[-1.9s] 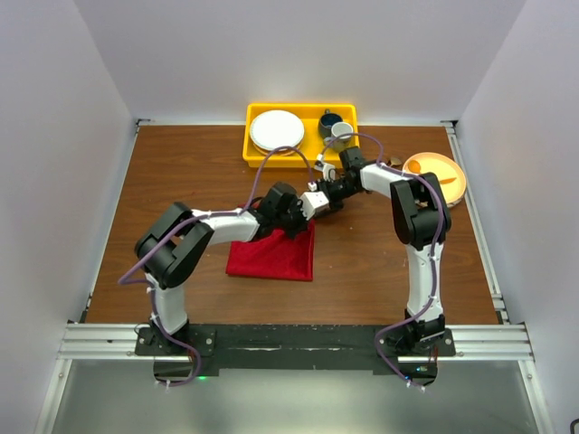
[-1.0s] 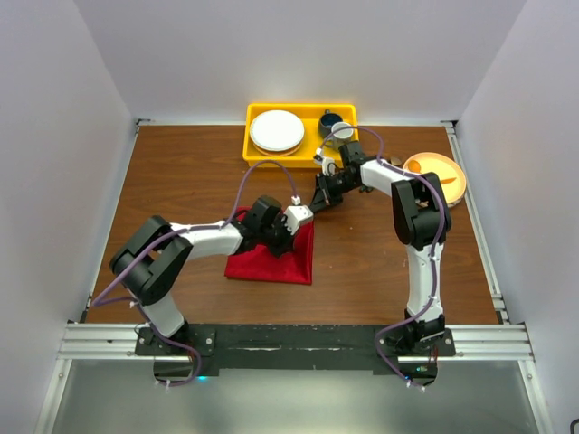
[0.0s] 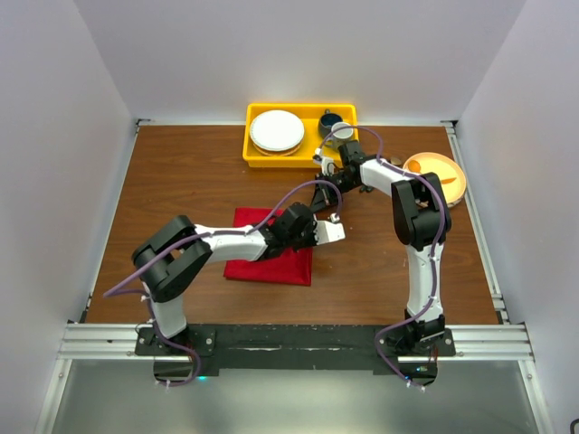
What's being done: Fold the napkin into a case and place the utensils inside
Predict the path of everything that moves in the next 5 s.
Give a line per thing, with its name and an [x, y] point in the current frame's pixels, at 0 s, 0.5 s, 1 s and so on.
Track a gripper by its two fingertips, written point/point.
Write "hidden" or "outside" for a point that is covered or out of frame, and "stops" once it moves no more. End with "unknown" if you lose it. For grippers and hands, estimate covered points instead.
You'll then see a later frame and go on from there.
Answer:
robot's left gripper: [309, 232]/[309, 232] [308, 234]/[308, 234] [308, 233]/[308, 233] [308, 233]/[308, 234] [283, 234]/[284, 234] [258, 248]/[258, 248] [260, 244]/[260, 244] [251, 239]/[254, 240] [238, 216]/[249, 223] [241, 222]/[252, 225] [248, 225]/[252, 226]
robot's right gripper: [309, 213]/[309, 213] [305, 214]/[305, 214] [305, 228]/[305, 228] [306, 229]/[306, 229] [306, 228]/[306, 228] [306, 224]/[306, 224] [310, 233]/[310, 233] [314, 243]/[314, 243] stops

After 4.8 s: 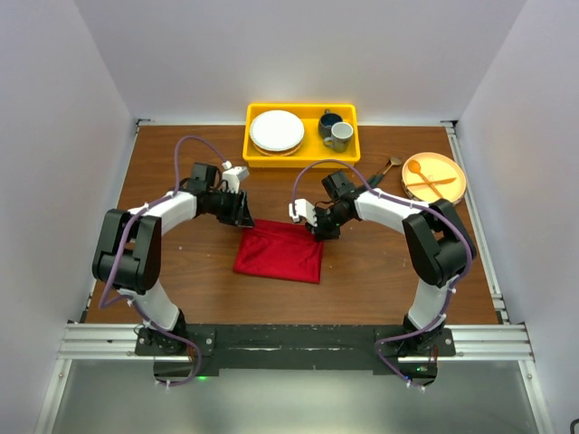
robot's left gripper: [246, 222]/[254, 224] [250, 228]/[250, 228] [248, 235]/[248, 235] [248, 234]/[248, 234] [247, 231]/[247, 231] [242, 243]/[242, 243] [228, 209]/[235, 218] [264, 242]/[263, 255] [282, 238]/[279, 251] [289, 240]/[285, 254] [290, 236]/[286, 250]

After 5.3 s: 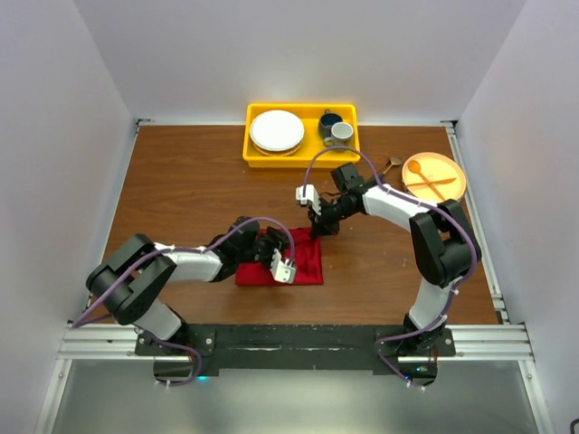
robot's left gripper: [290, 235]/[286, 250] [290, 238]/[289, 241] [290, 240]/[290, 240] [290, 241]/[290, 241] [293, 241]/[293, 241] [298, 241]/[298, 241] [294, 238]/[294, 238] [286, 232]/[286, 232] [282, 234]/[282, 234] [281, 238]/[281, 238] [284, 239]/[284, 239]
robot's right gripper: [310, 235]/[310, 235] [311, 232]/[311, 232] [311, 232]/[310, 230] [324, 222]/[326, 206] [334, 256]/[333, 250] [316, 278]/[315, 277] [305, 271]/[304, 270] [295, 263]/[295, 262] stops

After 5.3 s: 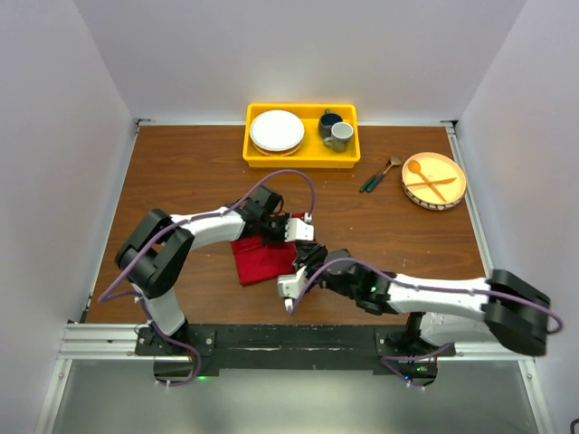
red cloth napkin: [276, 250] [279, 248] [281, 245] [282, 242] [282, 242] [282, 242] [283, 242] [283, 242] [281, 242] [281, 239] [279, 237]
robot's left gripper: [284, 239]/[284, 239] [286, 237]/[286, 237] [288, 235]/[288, 235] [289, 233]/[289, 233] [289, 232]/[289, 232] [289, 232]/[289, 232] [289, 231]/[289, 231] [290, 230]/[290, 231] [266, 211]/[270, 221] [266, 225]/[270, 227] [258, 219]/[264, 228]
robot's right gripper: [295, 251]/[294, 243] [341, 194]/[353, 182] [318, 186]/[326, 182] [307, 209]/[316, 207] [304, 210]/[315, 209] [303, 204]/[314, 204] [309, 213]/[309, 213] [314, 221]/[314, 221] stops

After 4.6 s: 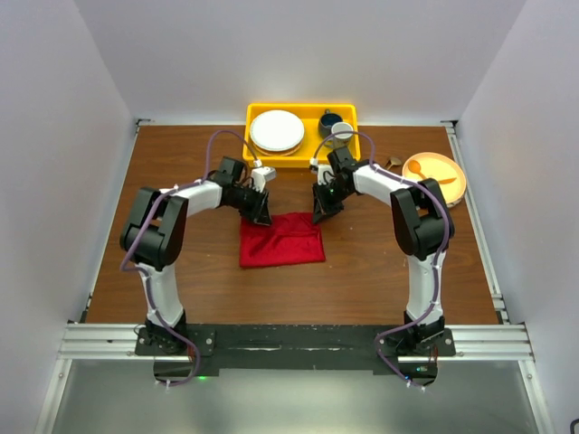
robot's left gripper: [267, 221]/[270, 223] [260, 215]/[265, 226] [277, 222]/[276, 237] [287, 220]/[284, 234] [288, 226]/[288, 228] [289, 228]/[289, 228] [288, 229]/[288, 229] [289, 229]/[289, 229] [291, 228]/[291, 228] [293, 232]/[293, 232] [293, 234]/[293, 234]
robot's right gripper: [314, 223]/[314, 223] [314, 223]/[314, 222] [314, 222]/[315, 222] [314, 222]/[315, 222] [313, 222]/[315, 222] [312, 221]/[320, 221] [316, 231]/[329, 234] [309, 235]/[323, 242] [306, 233]/[320, 242] [305, 233]/[320, 242] [312, 215]/[323, 219]

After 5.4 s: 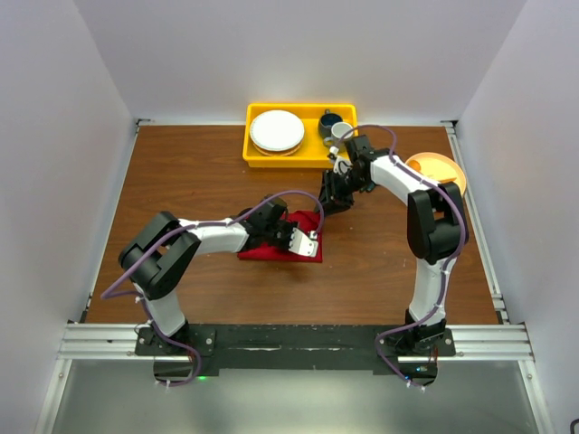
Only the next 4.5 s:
robot's left gripper: [293, 234]/[293, 234] [293, 234]/[293, 234] [293, 234]/[293, 234] [270, 201]/[277, 228] [242, 181]/[258, 183] [283, 207]/[294, 197] [303, 203]/[304, 203] [312, 208]/[312, 208] stops
robot's right gripper: [315, 212]/[323, 215] [318, 220]/[320, 221] [320, 231]/[320, 231] [318, 227]/[318, 227] [319, 223]/[319, 223] [318, 224]/[318, 224] [317, 225]/[317, 225] [315, 225]/[316, 224] [314, 218]/[321, 216] [310, 231]/[314, 232]

